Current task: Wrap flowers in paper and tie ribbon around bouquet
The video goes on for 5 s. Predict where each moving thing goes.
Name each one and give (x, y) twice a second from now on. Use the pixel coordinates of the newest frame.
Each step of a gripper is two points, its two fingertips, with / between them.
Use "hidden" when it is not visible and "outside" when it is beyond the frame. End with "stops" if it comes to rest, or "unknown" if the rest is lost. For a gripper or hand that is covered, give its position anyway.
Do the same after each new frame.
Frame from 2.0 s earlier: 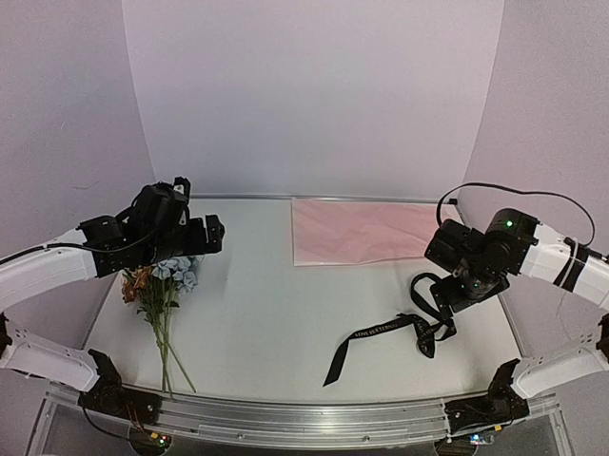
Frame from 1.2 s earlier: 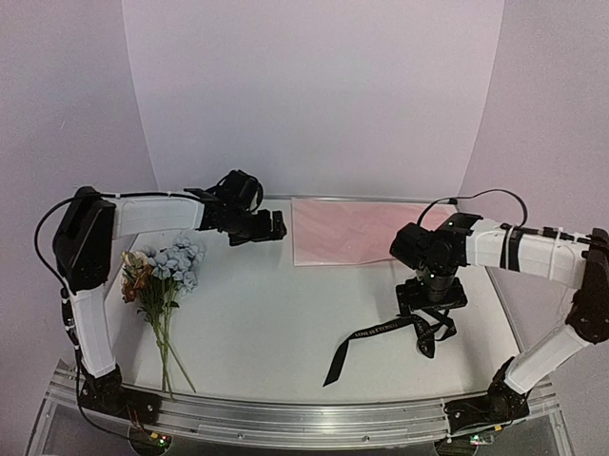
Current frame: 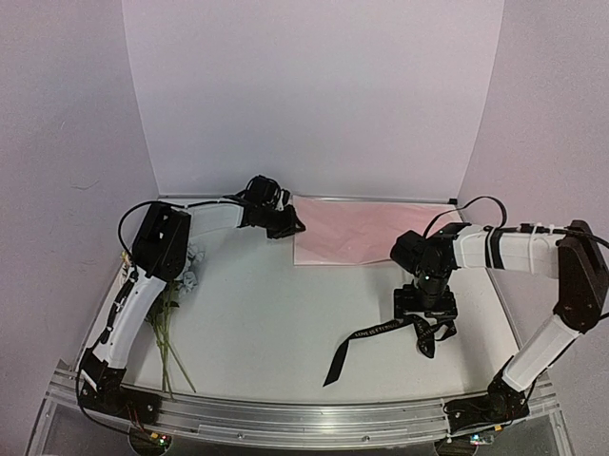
pink wrapping paper: (369, 231) (348, 233) (327, 234) (307, 240) (301, 267) (310, 313) (310, 313) (309, 313) (306, 312) stops
black printed ribbon: (407, 326) (407, 326) (411, 327) (429, 332) (446, 336) stops
left gripper: (304, 230)/(304, 226) (284, 226)/(285, 223) (265, 225)/(266, 221) (256, 230)/(257, 227) (281, 274)/(282, 270) (312, 356)/(315, 352) (312, 357)/(315, 353) (310, 359)/(313, 355) (295, 355)/(298, 350) (264, 332)/(267, 328) (232, 310)/(236, 306)
right gripper: (399, 318)/(453, 316) (388, 320)/(429, 317) (396, 323)/(421, 321) (437, 325)/(447, 326) (433, 309)/(450, 315) (364, 269)/(400, 282) (309, 279)/(341, 289) (311, 298)/(328, 303) (329, 308)/(333, 309) (352, 310)/(357, 313) (376, 312)/(381, 316)

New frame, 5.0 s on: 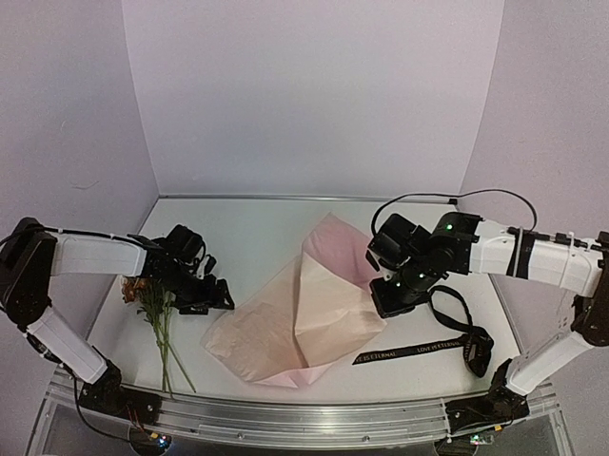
pink wrapping paper: (304, 309) (312, 310) (320, 311) (327, 311) (329, 308) (331, 272) (317, 275) (310, 261) (313, 269) (320, 275) (324, 276)
left gripper: (230, 309)/(234, 305) (233, 316)/(237, 313) (236, 323)/(240, 321) (235, 335)/(253, 327) (247, 340)/(254, 336) (229, 294)/(232, 291) (217, 292)/(220, 289) (221, 242)/(225, 240) (222, 236)/(226, 233) (227, 235)/(231, 232) (230, 237)/(234, 234)
right gripper: (378, 313)/(383, 316) (389, 315)/(393, 319) (400, 317)/(404, 322) (412, 322)/(415, 327) (422, 327)/(425, 332) (431, 338)/(436, 341) (409, 347)/(414, 350) (342, 345)/(348, 347) (351, 318)/(370, 319) (345, 292)/(362, 292) (348, 303)/(358, 302)

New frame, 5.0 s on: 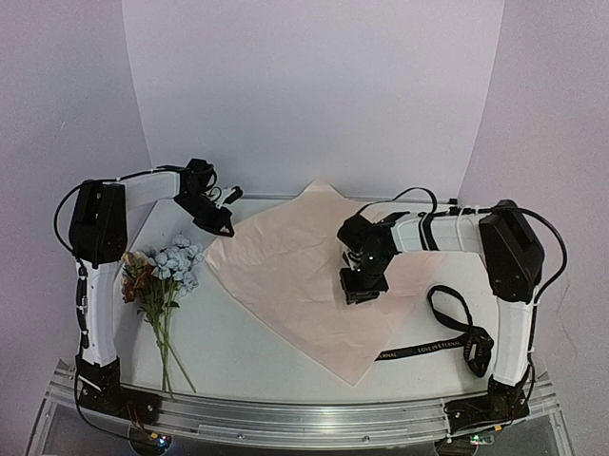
pink wrapping paper: (324, 276) (320, 279) (319, 283) (319, 287) stops
bunch of artificial flowers: (163, 294) (163, 294) (163, 294) (163, 294) (163, 294) (163, 294) (156, 284) (162, 258) (249, 221) (310, 204) (323, 233)
left gripper: (230, 237)/(234, 234) (228, 237)/(232, 235) (188, 262)/(208, 250) (145, 289)/(182, 267) (123, 320)/(167, 292) (144, 334)/(175, 313) (153, 319)/(163, 313) (164, 289)/(174, 284) (243, 249)/(253, 246) (298, 229)/(310, 227) (302, 251)/(324, 246)
right gripper: (348, 303)/(358, 302) (341, 316)/(347, 319) (340, 317)/(356, 317) (338, 319)/(365, 315) (344, 321)/(377, 317) (349, 322)/(381, 320) (346, 326)/(376, 325) (349, 333)/(375, 333) (374, 321)/(401, 323) (392, 314)/(419, 317) (397, 317)/(425, 320)

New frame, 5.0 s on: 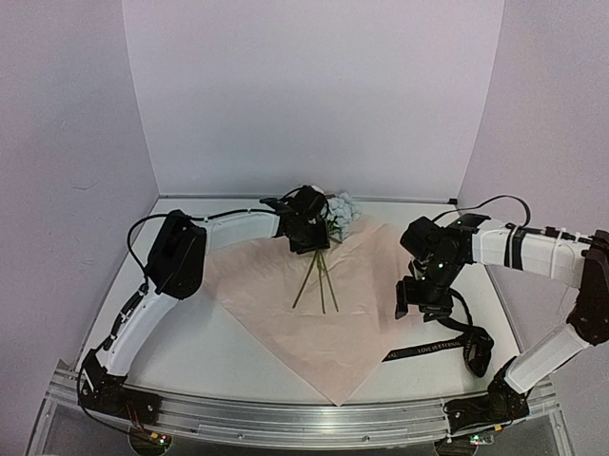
pink wrapping paper: (319, 290) (319, 290) (319, 290) (319, 290) (319, 290) (319, 290) (314, 295) (300, 308) (290, 318) stops
bunch of artificial flowers: (323, 233) (323, 233) (323, 233) (323, 233) (323, 233) (323, 233) (317, 236) (301, 246) (290, 254) stops
left gripper: (306, 251)/(326, 247) (247, 253)/(286, 238) (195, 286)/(239, 261) (192, 310)/(220, 287) (209, 305)/(222, 290) (218, 303)/(226, 291) (213, 305)/(216, 301) (191, 314)/(193, 310) (177, 325)/(178, 322) stops
right gripper: (398, 317)/(425, 320) (394, 317)/(424, 318) (390, 316)/(422, 318) (388, 316)/(420, 319) (389, 316)/(421, 319) (389, 315)/(422, 318) (390, 315)/(422, 318) (387, 320)/(415, 321) (370, 351)/(387, 351) (344, 405)/(364, 411) (311, 404)/(323, 417)

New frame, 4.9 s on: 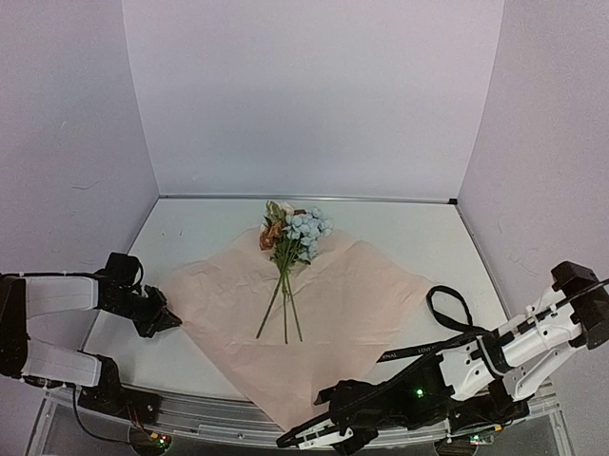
pink wrapping paper: (292, 318) (291, 317) (290, 309) (290, 300) (289, 295) stops
left gripper: (180, 325)/(182, 322) (178, 325)/(180, 322) (169, 319)/(177, 307) (162, 297)/(175, 282) (192, 295)/(204, 285) (226, 309)/(236, 302) (237, 316)/(245, 312) (249, 320)/(256, 317) (269, 312)/(275, 309) (285, 311)/(291, 307) (294, 324)/(299, 320)
right gripper: (315, 403)/(329, 418) (299, 408)/(305, 415) (300, 387)/(305, 390) (286, 325)/(291, 328) (279, 289)/(284, 292) (277, 282)/(283, 285) (278, 282)/(292, 289) (288, 287)/(309, 296) (336, 310)/(359, 313) (372, 330)/(396, 330) (375, 335)/(396, 342)

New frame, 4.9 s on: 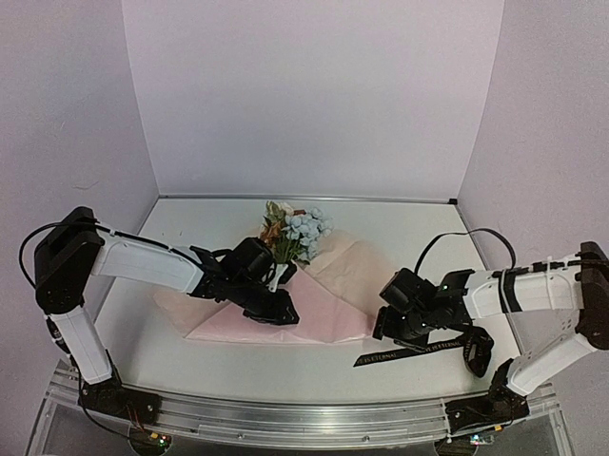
pink wrapping paper: (289, 294) (289, 294) (289, 294) (288, 294) (289, 294) (300, 304) (305, 309) stops
bunch of artificial flowers: (290, 254) (290, 254) (290, 254) (289, 254) (290, 254) (301, 262) (306, 266) (308, 267) stops
left gripper: (293, 324)/(299, 320) (295, 325)/(301, 321) (303, 323)/(309, 320) (322, 334)/(328, 330) (329, 342)/(335, 338) (336, 338)/(342, 334) (303, 341)/(309, 337) (317, 324)/(323, 320) (356, 299)/(361, 294) (361, 297)/(367, 292) (340, 294)/(346, 289)
right gripper: (376, 337)/(398, 343) (374, 330)/(390, 338) (380, 331)/(388, 336) (379, 329)/(385, 334) (382, 325)/(386, 329) (405, 330)/(408, 335) (414, 334)/(417, 338) (410, 333)/(414, 338) (404, 330)/(410, 337) stops

